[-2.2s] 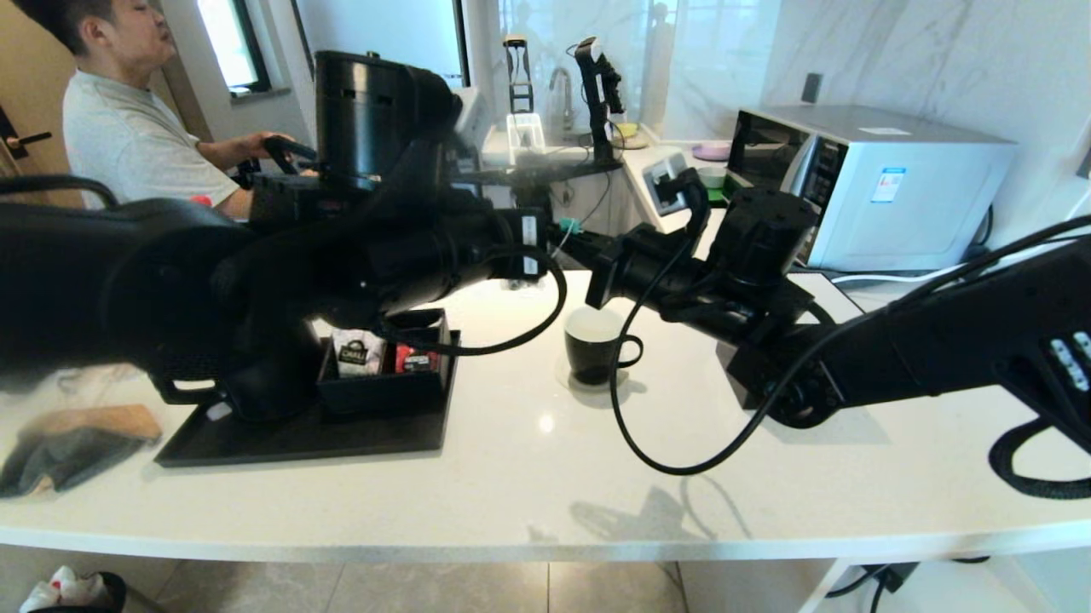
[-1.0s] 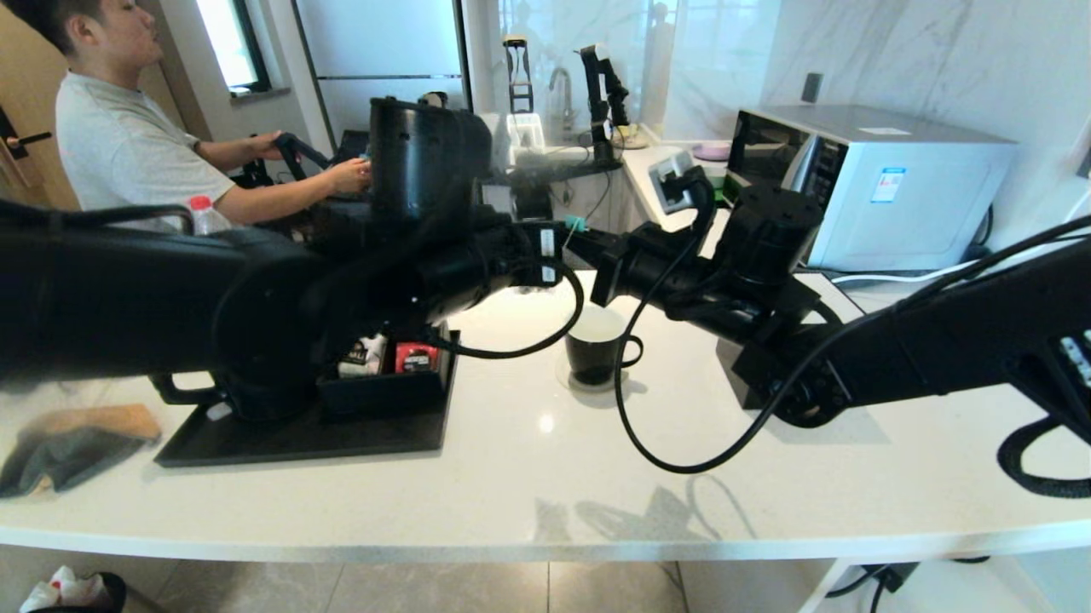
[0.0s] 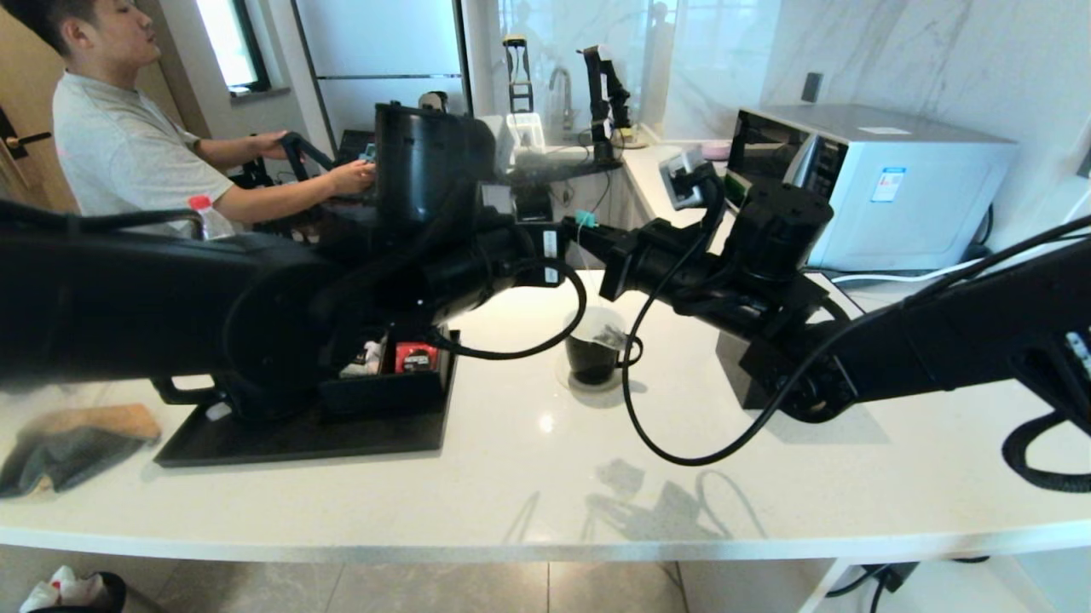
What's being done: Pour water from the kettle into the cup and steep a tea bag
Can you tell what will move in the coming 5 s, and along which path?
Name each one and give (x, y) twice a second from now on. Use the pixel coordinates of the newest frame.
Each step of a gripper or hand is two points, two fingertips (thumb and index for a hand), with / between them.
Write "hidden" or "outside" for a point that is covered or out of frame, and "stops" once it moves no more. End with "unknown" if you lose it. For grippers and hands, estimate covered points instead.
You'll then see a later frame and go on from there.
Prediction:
tea bag with string and green tag: (610, 339) (621, 332) (620, 329) (598, 326) (582, 316) (584, 313) (587, 310) (597, 311) (618, 319) (604, 329) (597, 333)
hand on the right: (363, 162)/(375, 167) outside (362, 163)/(376, 166) (357, 155)/(370, 158) (349, 143)/(363, 144) (347, 135)/(361, 136) (345, 128)/(359, 128) stops
robot's left gripper: (517, 239)/(566, 238) (489, 268)/(565, 270) (448, 327)/(520, 336) (447, 365)/(450, 366) (438, 365)/(440, 365) (353, 395)/(356, 395) (229, 437)/(232, 436) (129, 450)/(132, 449) (48, 449)/(52, 448) (9, 453)/(14, 452) outside
robot's right gripper: (565, 219)/(567, 218) (585, 219)/(586, 218) (599, 217)/(600, 216) (607, 216)/(608, 216) (624, 213)/(625, 212) (628, 195)/(629, 195) (622, 209)/(623, 209) (619, 220)/(620, 219) (617, 230)/(618, 230) (604, 242)/(605, 241) (582, 253)/(583, 253)

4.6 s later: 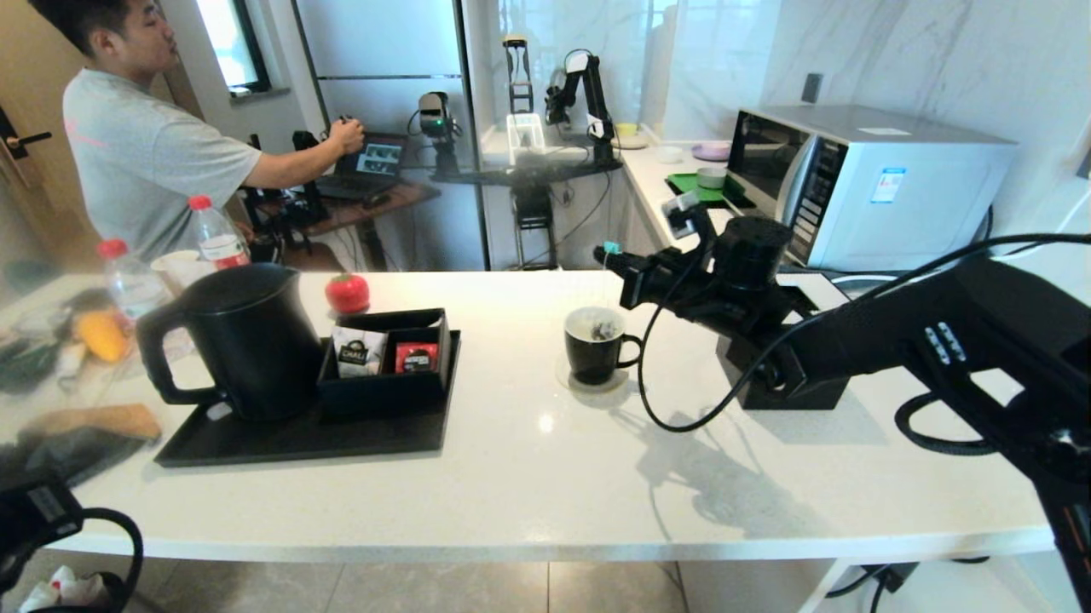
tea bag with string and green tag: (602, 330) (596, 333) (592, 335) (592, 335) hidden hidden hidden hidden hidden (563, 324) hidden
hand on the right: (344, 121)/(358, 121) (343, 122)/(357, 123) (343, 120)/(356, 121) (343, 110)/(356, 112) (347, 115)/(361, 119) (350, 118)/(365, 123) (348, 118)/(363, 123) (354, 133)/(368, 136) (355, 122)/(367, 121) (362, 114)/(372, 111) (378, 114)/(389, 111)
robot's left gripper: (1, 458)/(5, 457) outside outside outside outside outside outside stops
robot's right gripper: (597, 247)/(598, 246) (581, 253)/(582, 253) (573, 252)/(574, 252) (567, 261)/(568, 261) (558, 284)/(559, 284) (558, 298)/(559, 297) (558, 296)/(559, 295) (561, 283)/(562, 282) (566, 229)/(567, 228) (570, 212)/(571, 211) (588, 227)/(589, 226)

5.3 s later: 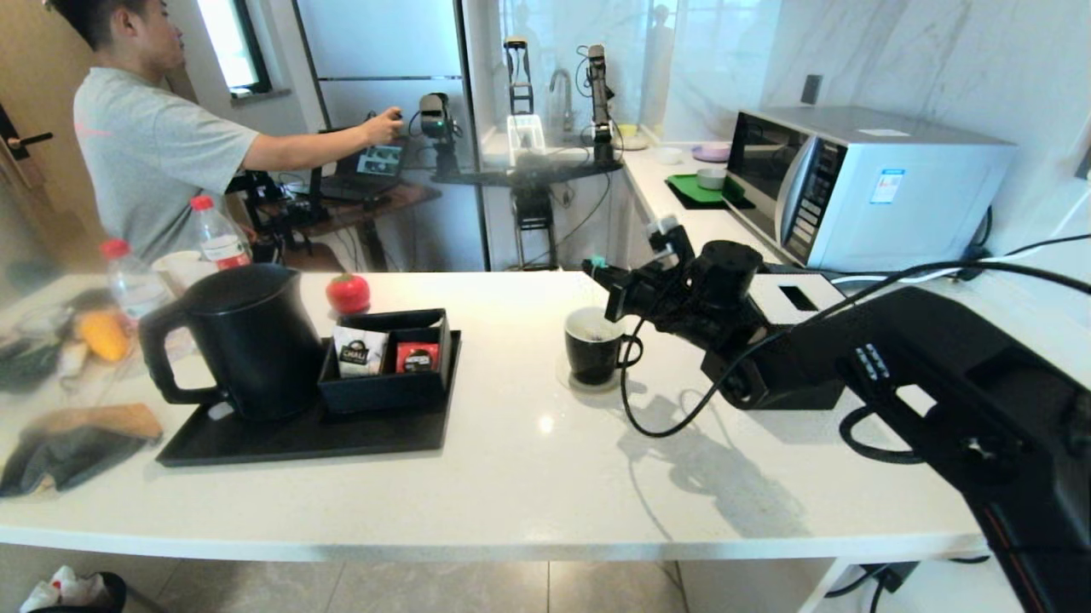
tea bag with string and green tag: hidden hidden (600, 318) (607, 294) hidden hidden hidden (590, 318) (597, 298) (615, 319) (641, 291)
hand on the right: (389, 114)/(401, 111) (398, 118)/(409, 116) (402, 126)/(413, 124) (399, 123)/(411, 121) (388, 123)/(401, 122) (375, 124)/(389, 123) (361, 124)/(377, 124) (355, 145)/(370, 145) (357, 155)/(371, 157) stops
robot's right gripper: (584, 259)/(585, 259) (589, 273)/(590, 273) (605, 224)/(606, 224) (607, 190)/(609, 190) (604, 206)/(605, 206) (601, 269)/(602, 269) (593, 294)/(594, 294) (587, 227)/(588, 226) (597, 199)/(598, 198) (624, 229)/(625, 228) (658, 197)/(659, 197)

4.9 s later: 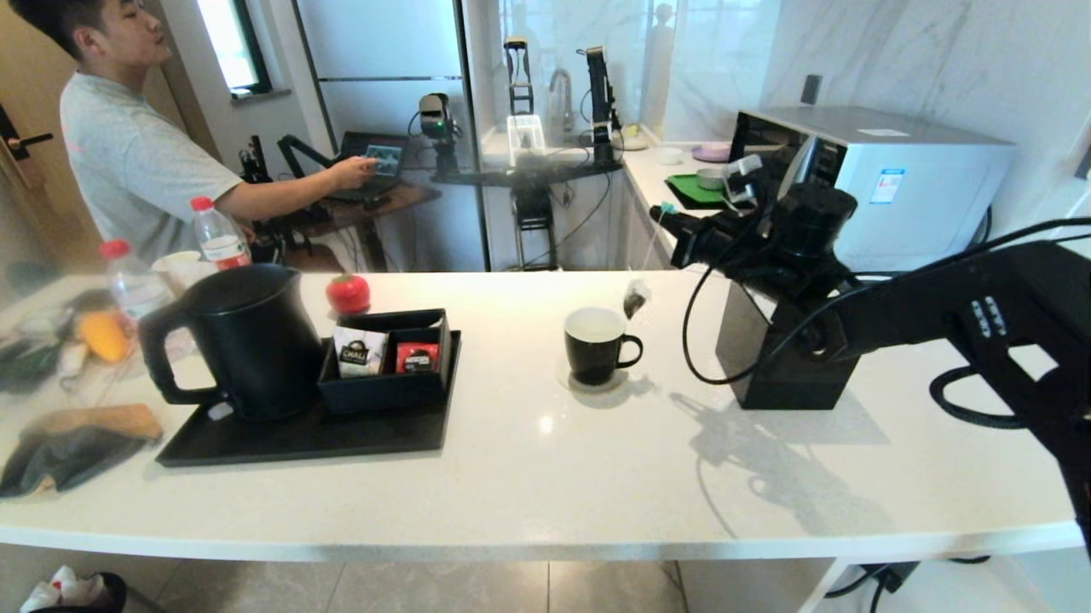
tea bag with string and green tag: (634, 300) (682, 236) (760, 220) (762, 243) (830, 287) (840, 291) (806, 286) (805, 297) stops
hand on the right: (363, 158)/(377, 160) (363, 158)/(377, 160) (355, 153)/(370, 157) (346, 147)/(363, 151) (341, 137)/(356, 140) (339, 129)/(353, 129) (336, 128)/(348, 126) (337, 123)/(351, 123) stops
robot's right gripper: (653, 205)/(654, 205) (710, 127)/(711, 126) (779, 94)/(780, 94) (804, 144)/(805, 144) (840, 186)/(842, 185) (855, 182)/(856, 182) (846, 170)/(847, 170) (836, 216)/(837, 216) (828, 215)/(828, 214) (804, 264)/(804, 264) (798, 237)/(799, 237)

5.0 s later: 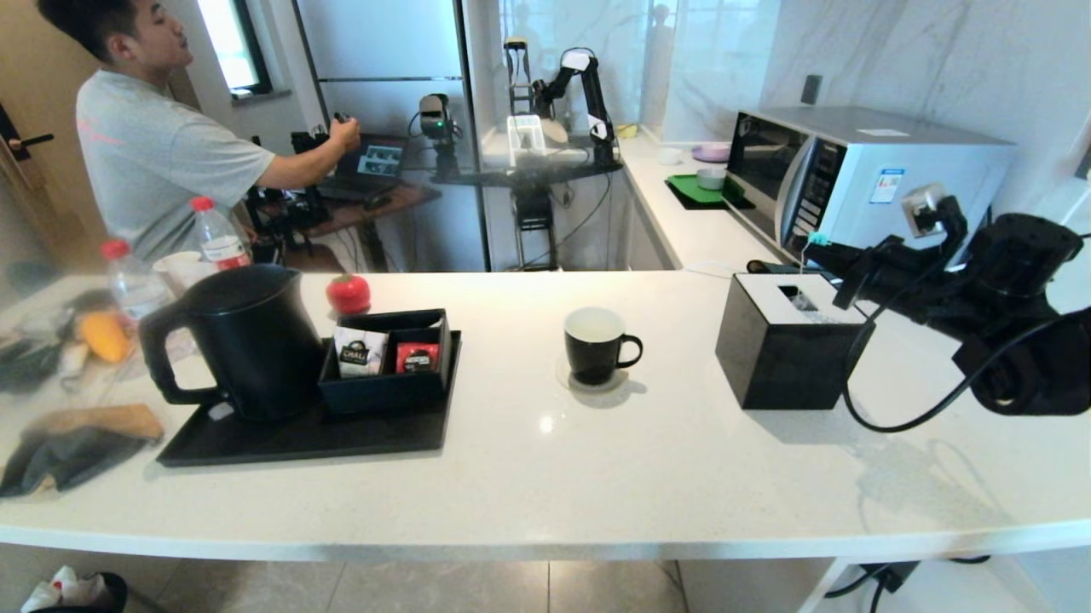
hand on the right: (341, 121)/(356, 121) (343, 119)/(358, 119) (343, 119)/(358, 119) (344, 119)/(360, 120) (344, 122)/(361, 129) (354, 126)/(368, 139) (356, 122)/(372, 137) (355, 118)/(372, 132) (357, 124)/(373, 138) (357, 126)/(371, 140) (349, 117)/(364, 123)
robot's right gripper: (798, 237)/(799, 237) (813, 205)/(814, 204) (816, 230)/(817, 230) (812, 243)/(813, 243) (820, 238)/(841, 234) (875, 252)/(928, 239) (870, 286)/(932, 270) (890, 272)/(934, 260) (954, 162)/(956, 162) (915, 116)/(916, 116) (858, 174)/(859, 175)

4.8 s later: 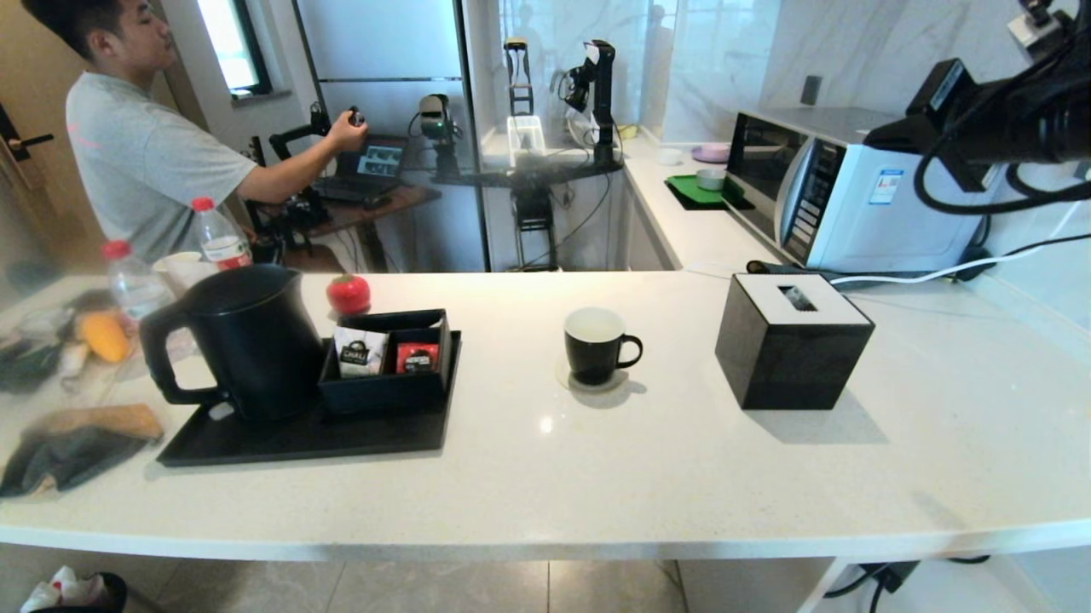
hand on the right: (349, 111)/(365, 123) (349, 127)/(362, 124) (348, 136)/(359, 132) (354, 141)/(365, 138) (361, 144)/(371, 142) (363, 145)/(374, 143) (362, 144)/(374, 142) (357, 137)/(369, 136) (358, 130)/(371, 128) (365, 125)/(382, 127) (372, 123)/(389, 127)
robot's right gripper: (869, 141)/(870, 142) (838, 218)/(839, 220) (804, 269)/(805, 271) (798, 291)/(799, 292) (802, 290)/(803, 291) (809, 276)/(810, 277) (870, 195)/(871, 197) (1018, 120)/(1020, 120) outside outside outside

